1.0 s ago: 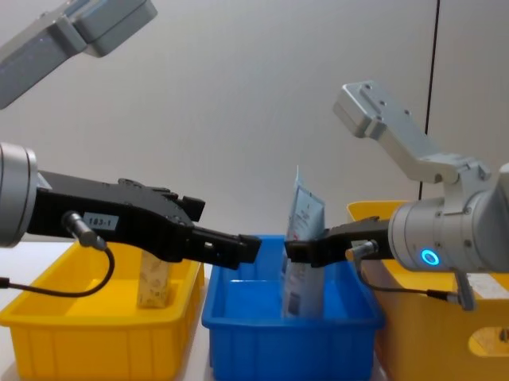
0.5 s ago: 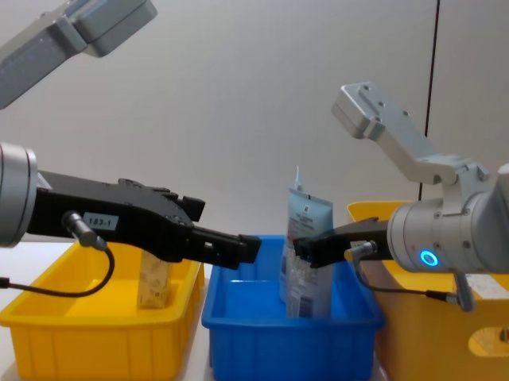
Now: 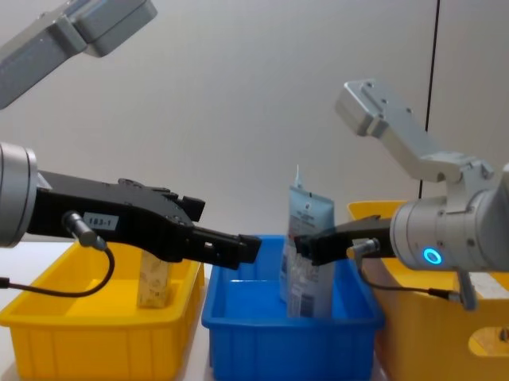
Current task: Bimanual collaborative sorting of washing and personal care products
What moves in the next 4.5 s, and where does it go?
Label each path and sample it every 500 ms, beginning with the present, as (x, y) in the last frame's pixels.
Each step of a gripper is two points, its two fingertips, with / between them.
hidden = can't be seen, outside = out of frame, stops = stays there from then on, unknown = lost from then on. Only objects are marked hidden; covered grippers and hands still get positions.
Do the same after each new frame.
blue and white squeeze tube: (311, 262) (316, 221) (339, 147) (394, 85) (449, 97) (456, 152) (458, 200) (467, 279) (440, 289) (447, 290)
small patterned carton: (484, 311) (484, 311) (484, 311) (484, 311) (484, 311) (484, 311) (485, 312) (492, 313) (490, 311) (495, 312)
right gripper: (297, 246)/(301, 241) (303, 198)/(307, 195) (328, 124)/(333, 122) (387, 60)/(391, 61) (444, 71)/(446, 73) (445, 125)/(448, 124) (441, 156)/(448, 155) (431, 166)/(453, 165) (421, 172)/(448, 171) (412, 176)/(439, 174)

